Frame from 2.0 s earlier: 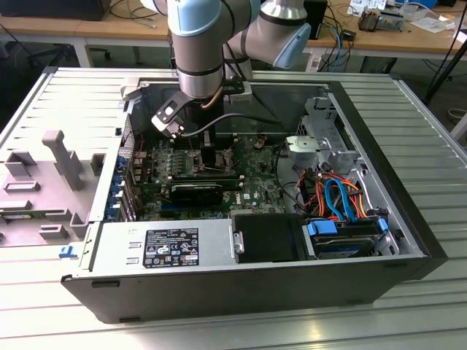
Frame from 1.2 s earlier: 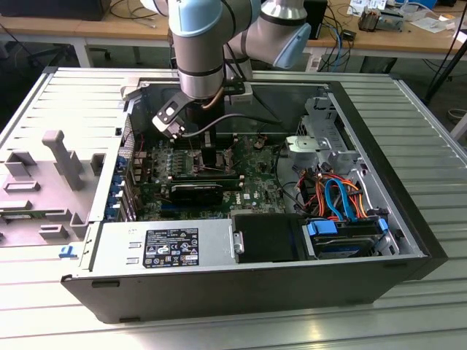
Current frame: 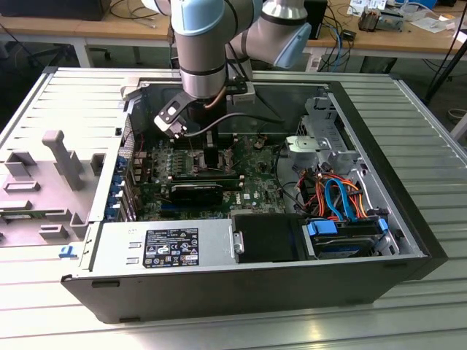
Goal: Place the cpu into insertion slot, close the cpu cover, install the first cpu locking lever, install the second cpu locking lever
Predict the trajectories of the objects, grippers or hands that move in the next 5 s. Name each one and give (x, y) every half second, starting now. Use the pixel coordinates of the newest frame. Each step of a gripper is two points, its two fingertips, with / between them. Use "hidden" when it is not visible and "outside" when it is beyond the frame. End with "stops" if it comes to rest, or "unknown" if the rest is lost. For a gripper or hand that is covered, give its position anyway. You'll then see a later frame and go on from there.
gripper: (213, 169)/(211, 153) (213, 164)/(211, 148) (212, 159)/(211, 148) (212, 154)/(212, 152) (213, 152)/(213, 152) (211, 153)/(211, 153) (212, 153)/(212, 153) (213, 151)/(213, 151) (213, 148)/(213, 148) (213, 147)/(213, 147) (213, 144)/(213, 143)

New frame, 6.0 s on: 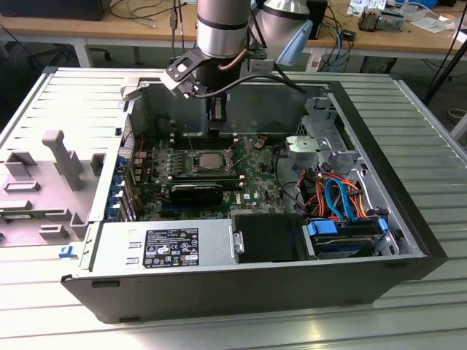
metal CPU socket cover: (238, 152) (238, 152) (238, 152) (238, 152) (238, 152) (238, 152) (238, 152) (237, 152) (236, 151) (233, 149) (229, 148)
gripper: (213, 136)/(213, 135) (213, 135)/(213, 135) (216, 136)/(216, 136) (228, 136)/(228, 136) (241, 137)/(241, 136) (253, 139)/(253, 138) (258, 141)/(258, 141) (258, 144)/(258, 144) (251, 142)/(251, 142) (244, 142)/(244, 142) (236, 143)/(235, 143)

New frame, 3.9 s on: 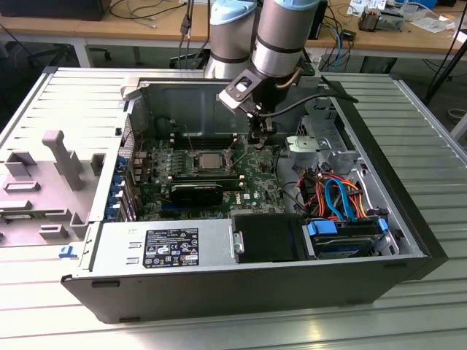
metal CPU socket cover: (236, 151) (233, 149) (230, 148) (225, 148) (222, 151) (219, 153) (215, 156) (212, 159) stops
gripper: (252, 143)/(252, 142) (246, 142)/(246, 142) (237, 143)/(237, 143) (231, 144)/(231, 144) (227, 146)/(227, 145) (208, 155)/(208, 154) (206, 157)/(206, 157) (209, 157)/(209, 157) (210, 155)/(210, 155) stops

